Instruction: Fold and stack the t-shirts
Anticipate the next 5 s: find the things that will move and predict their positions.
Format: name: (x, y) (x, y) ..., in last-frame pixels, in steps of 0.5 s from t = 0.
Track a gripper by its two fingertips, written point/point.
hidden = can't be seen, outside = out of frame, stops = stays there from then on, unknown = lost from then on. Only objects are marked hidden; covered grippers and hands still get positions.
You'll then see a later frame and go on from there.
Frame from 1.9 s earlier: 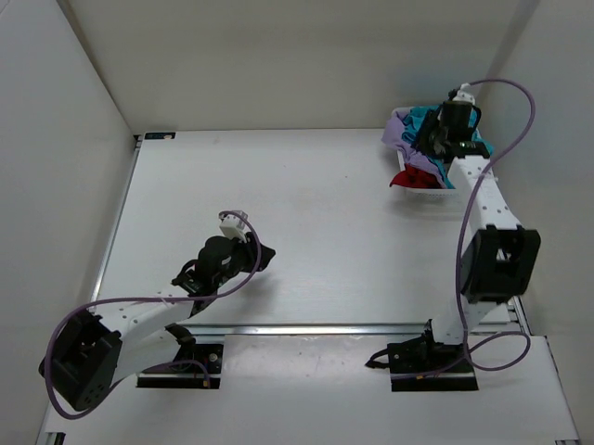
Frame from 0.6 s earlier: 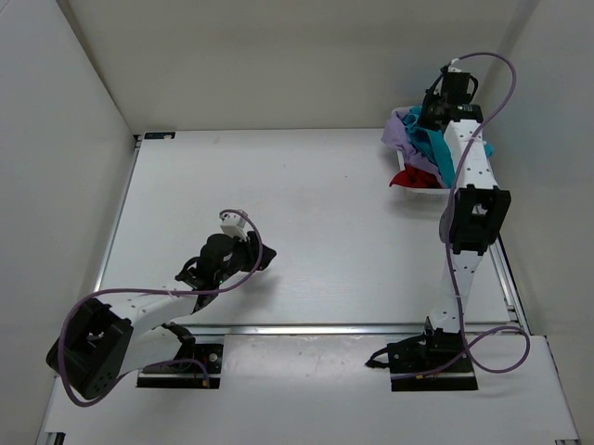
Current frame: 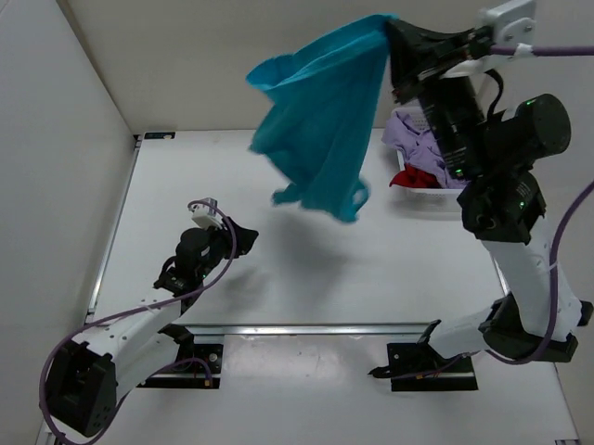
teal t-shirt: (323, 116) (288, 256) (304, 218) (303, 217) (303, 217) (301, 217) (300, 220) (303, 223) (311, 221) (309, 204) (310, 205)
robot's left gripper: (246, 233)/(257, 231) (232, 231)/(244, 227) (244, 236)/(257, 233) (296, 219)/(318, 226) (311, 211)/(329, 219) (309, 202)/(310, 202) (262, 162)/(263, 162) (174, 139)/(175, 139) (212, 202)/(212, 202) (217, 197)/(217, 197) (228, 211)/(228, 210)
robot's right gripper: (381, 21)/(381, 21) (368, 147)/(368, 147) (322, 99)/(333, 99) (368, 198)/(373, 200) (352, 246)/(362, 249) (358, 247)/(362, 249) (363, 213)/(363, 213) (399, 135)/(399, 135) (352, 118)/(354, 119) (336, 174)/(344, 175) (350, 240)/(359, 241)

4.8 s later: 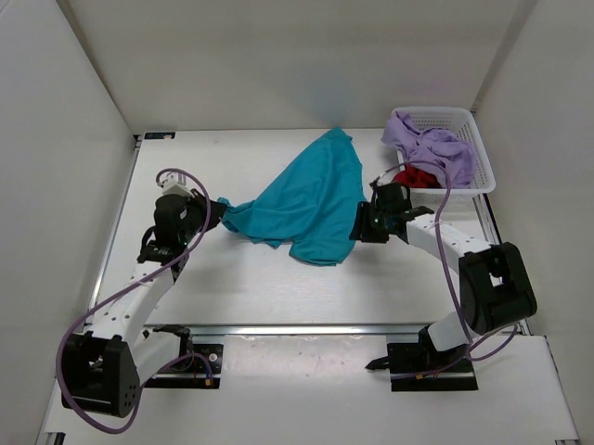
teal t-shirt: (310, 205) (310, 205) (314, 221) (317, 227) (319, 228) (320, 227) (320, 224) (320, 222) (328, 224) (332, 229) (332, 231)
robot's left gripper: (224, 205)/(224, 205) (228, 213)/(229, 212) (221, 209)/(221, 208) (221, 208)/(221, 208) (227, 221)/(228, 220) (227, 222)/(228, 221) (227, 223)/(228, 223) (224, 223)/(224, 223) (198, 204)/(214, 196) (208, 241)/(218, 235) (227, 231)/(235, 224)
robot's right gripper: (350, 237)/(359, 238) (351, 237)/(351, 237) (346, 239)/(346, 239) (361, 234)/(361, 234) (358, 245)/(363, 246) (357, 277)/(363, 279) (356, 277)/(356, 277) (373, 244)/(373, 244) (401, 204)/(401, 204) (385, 257)/(385, 257) (374, 264)/(374, 264)

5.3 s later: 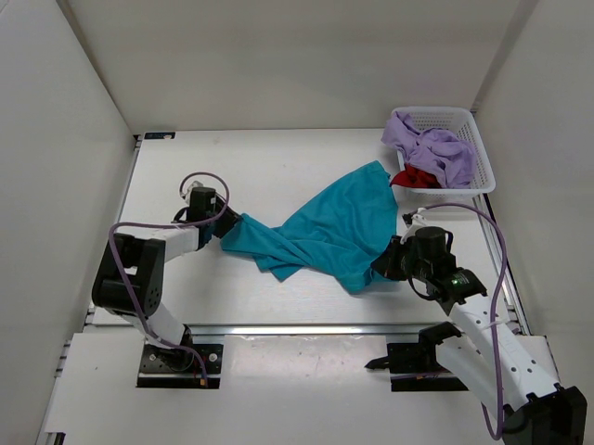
teal t-shirt: (332, 231) (332, 231) (322, 223) (304, 198) (302, 184) (293, 167) (279, 97) (271, 197) (276, 219) (273, 213) (274, 207)
robot's left gripper: (232, 225)/(240, 216) (237, 222)/(239, 220) (233, 205)/(233, 205) (158, 126)/(158, 126) (170, 137)/(170, 137) (175, 91)/(175, 91) (156, 100)/(156, 100) (180, 246)/(180, 246) (183, 256)/(183, 256) (177, 242)/(177, 242) (180, 241)/(181, 238)
robot's right gripper: (372, 264)/(372, 264) (371, 265)/(371, 265) (373, 260)/(373, 260) (428, 143)/(428, 143) (388, 84)/(388, 84) (396, 57)/(396, 57) (413, 74)/(413, 74) (382, 254)/(382, 254) (375, 270)/(375, 270) (362, 210)/(362, 210) (350, 180)/(350, 180)

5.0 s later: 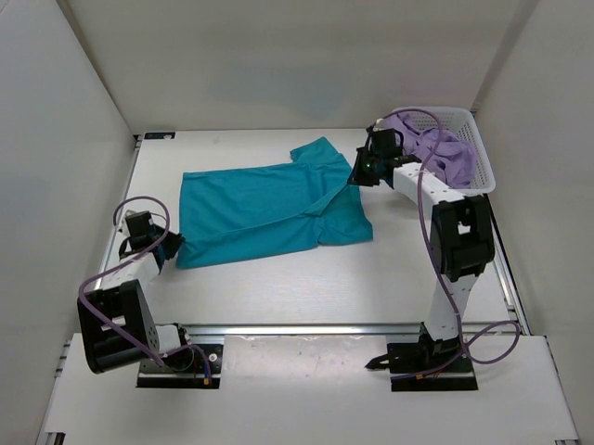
teal t-shirt: (274, 207) (274, 206) (274, 206) (280, 208) (290, 215) (295, 224) (298, 227) (298, 227) (297, 228) (296, 229) (294, 233)
robot's left gripper: (180, 241)/(181, 238) (178, 248)/(183, 239) (188, 268)/(193, 257) (190, 256)/(190, 256) (191, 258)/(191, 258) (184, 270)/(195, 255) (233, 253)/(235, 252) (244, 253)/(246, 252) (239, 256)/(241, 255) (241, 259)/(243, 258) (225, 277)/(227, 275)
robot's right gripper: (350, 180)/(350, 180) (357, 199)/(360, 200) (372, 234)/(380, 238) (371, 232)/(371, 232) (386, 263)/(386, 263) (390, 272)/(397, 278) (361, 254)/(361, 254) (342, 256)/(342, 256) (322, 225)/(322, 225) (334, 256)/(334, 256) (327, 271)/(327, 271)

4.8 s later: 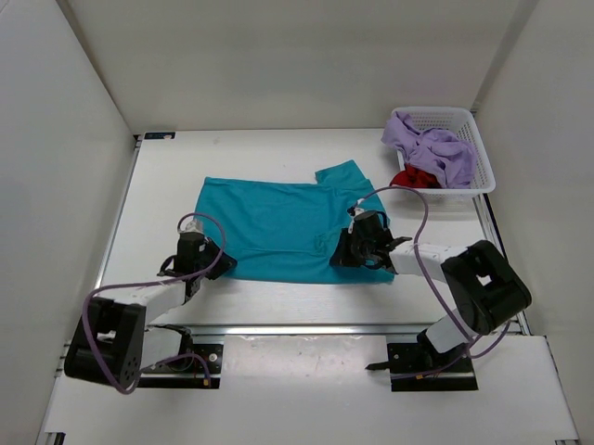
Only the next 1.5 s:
teal t-shirt: (295, 229) (291, 238) stops
robot's left gripper: (234, 262)/(235, 261) (227, 275)/(231, 273) (206, 179)/(210, 175) (194, 186)/(203, 180)

